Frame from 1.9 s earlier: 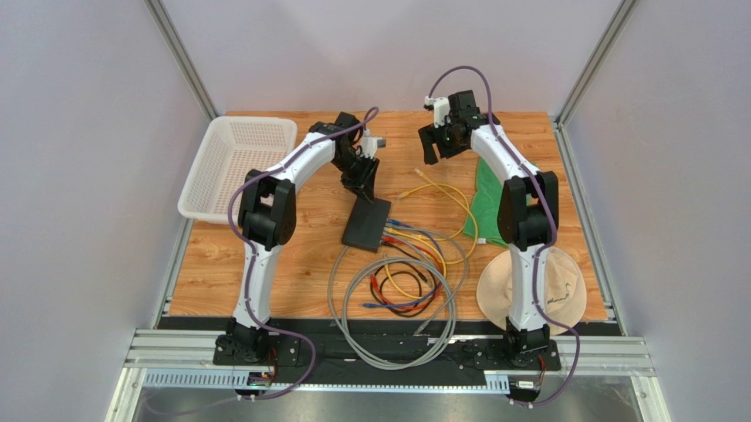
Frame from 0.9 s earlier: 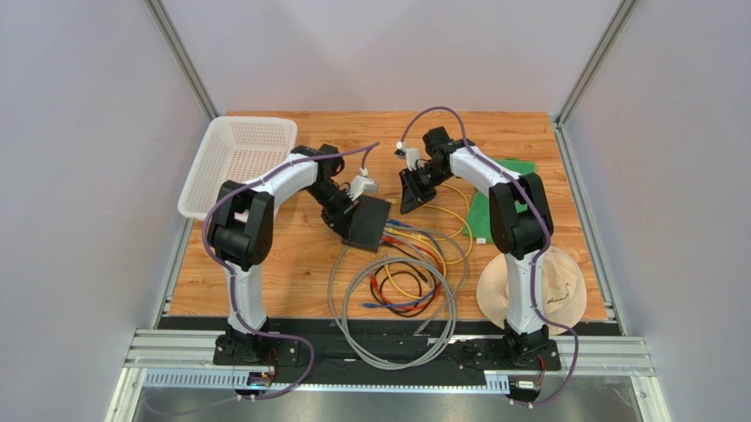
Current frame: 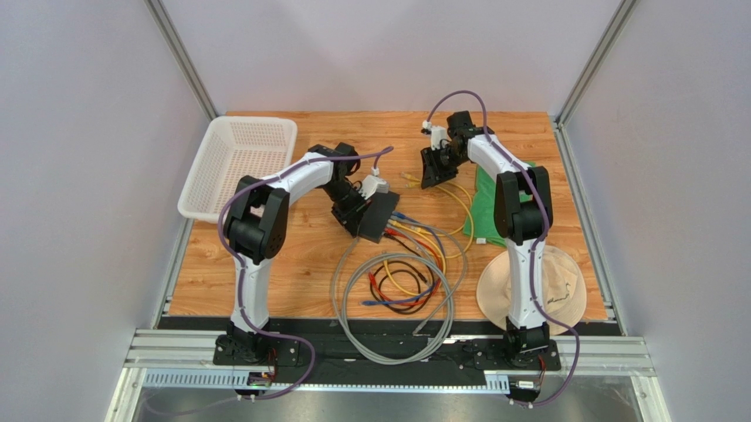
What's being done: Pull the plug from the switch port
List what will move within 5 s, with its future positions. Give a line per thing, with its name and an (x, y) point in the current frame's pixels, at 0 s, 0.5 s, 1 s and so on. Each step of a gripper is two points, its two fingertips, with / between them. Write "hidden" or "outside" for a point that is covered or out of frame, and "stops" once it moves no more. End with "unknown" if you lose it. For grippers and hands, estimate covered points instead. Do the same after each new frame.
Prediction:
robot's left gripper: (355, 236)/(355, 236) (354, 197)/(357, 197) (356, 210)/(361, 210) (357, 210)/(362, 210) (356, 211)/(362, 211) (356, 211)/(362, 211) (356, 211)/(362, 211) (356, 211)/(362, 211) (356, 210)/(362, 210) (367, 185)/(367, 185) (370, 205)/(370, 205)
robot's right gripper: (422, 187)/(429, 185) (402, 200)/(410, 198) (401, 212)/(409, 209) (403, 214)/(407, 213) (396, 209)/(401, 207) (393, 212)/(397, 211) stops

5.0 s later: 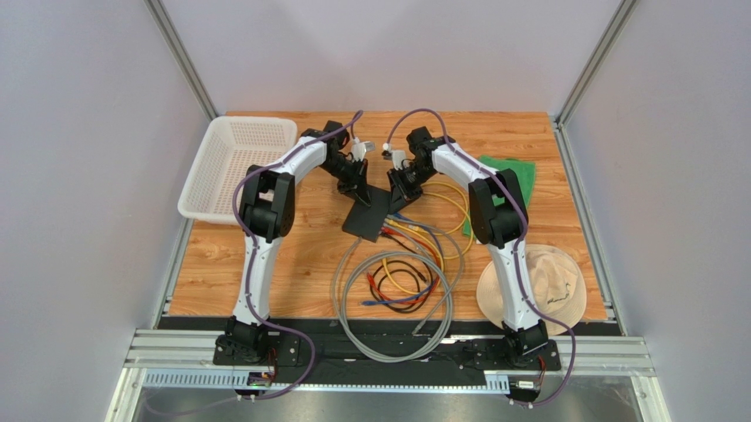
blue ethernet cable: (417, 261) (417, 261) (415, 260) (415, 259) (426, 249) (421, 251) (421, 251) (421, 251) (423, 249) (436, 237) (456, 222)
robot's right gripper: (391, 213)/(393, 212) (394, 212)/(395, 212) (400, 212)/(400, 212) (404, 210)/(404, 210) (449, 189)/(449, 189) (439, 217)/(447, 212) (439, 238)/(446, 235) (440, 224)/(447, 222) (441, 235)/(448, 233) (456, 223)/(456, 223) (473, 187)/(474, 186)

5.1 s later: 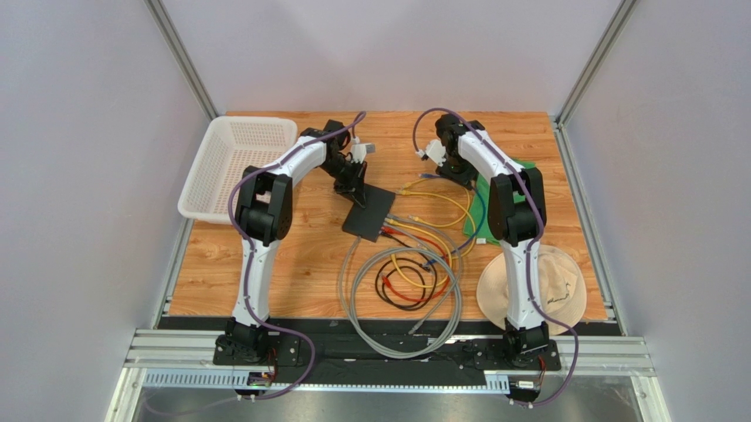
robot's left gripper: (365, 206)/(365, 206) (358, 185)/(366, 187) (353, 182)/(365, 183) (360, 196)/(360, 196) (363, 207)/(363, 207) stops
robot's right gripper: (470, 189)/(475, 181) (434, 158)/(451, 149) (406, 176)/(415, 175) (396, 195)/(402, 195) (395, 205)/(402, 206) (392, 209)/(399, 211) (388, 212)/(395, 214) stops

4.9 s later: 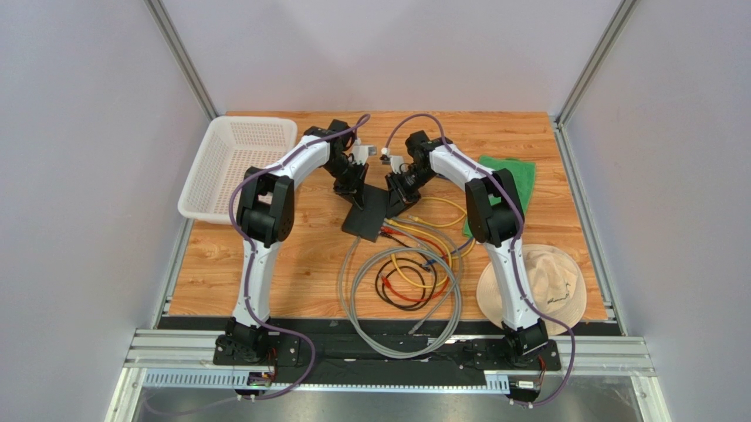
short grey ethernet cable: (437, 267) (437, 267) (441, 268) (449, 265) (455, 250) (458, 239) stops
robot's right gripper: (390, 218)/(391, 218) (391, 221)/(392, 220) (397, 225)/(398, 224) (412, 211)/(413, 210) (478, 169)/(480, 168) (474, 137)/(489, 125) (433, 215)/(443, 206) (437, 239)/(443, 235) (441, 246)/(446, 242) stops

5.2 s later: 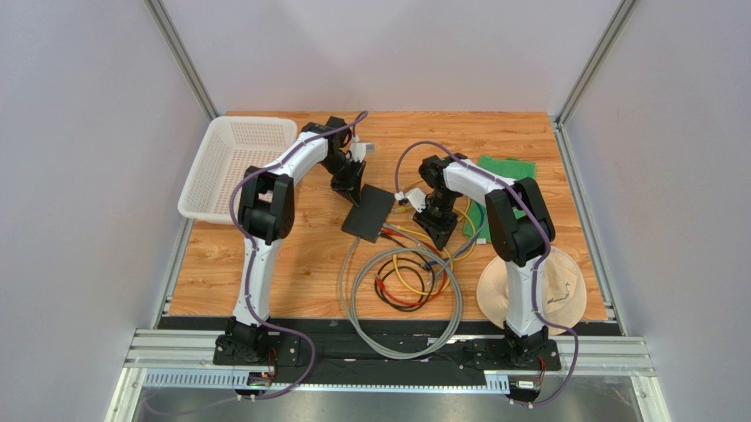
yellow ethernet cable: (422, 260) (448, 220) (464, 216) stops
robot's right gripper: (440, 249)/(442, 246) (462, 187)/(462, 187) (440, 177)/(452, 166) (401, 219)/(403, 218) (406, 207)/(407, 206) (410, 186)/(422, 180) (393, 222)/(401, 219) (393, 223)/(403, 220) (391, 223)/(400, 220) stops

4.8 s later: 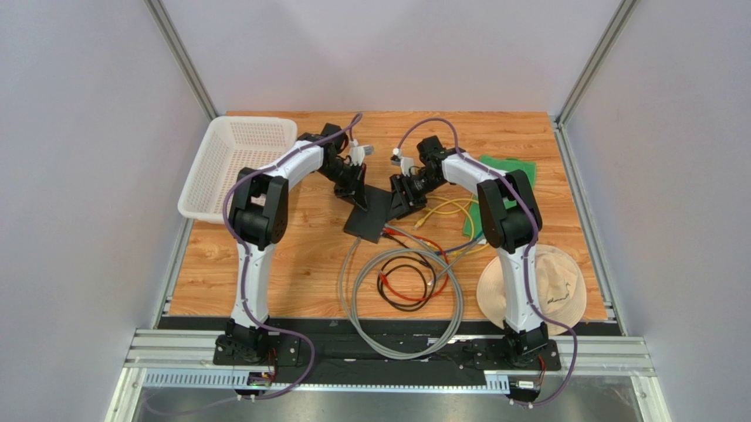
robot's right gripper: (388, 220)/(397, 219) (386, 226)/(392, 228) (386, 227)/(391, 229) (387, 229)/(390, 229) (388, 229)/(390, 229) (395, 229)/(397, 230) (410, 233)/(410, 233) (408, 231)/(413, 230) (395, 229)/(402, 229) (388, 226)/(394, 228) (391, 227)/(394, 228)

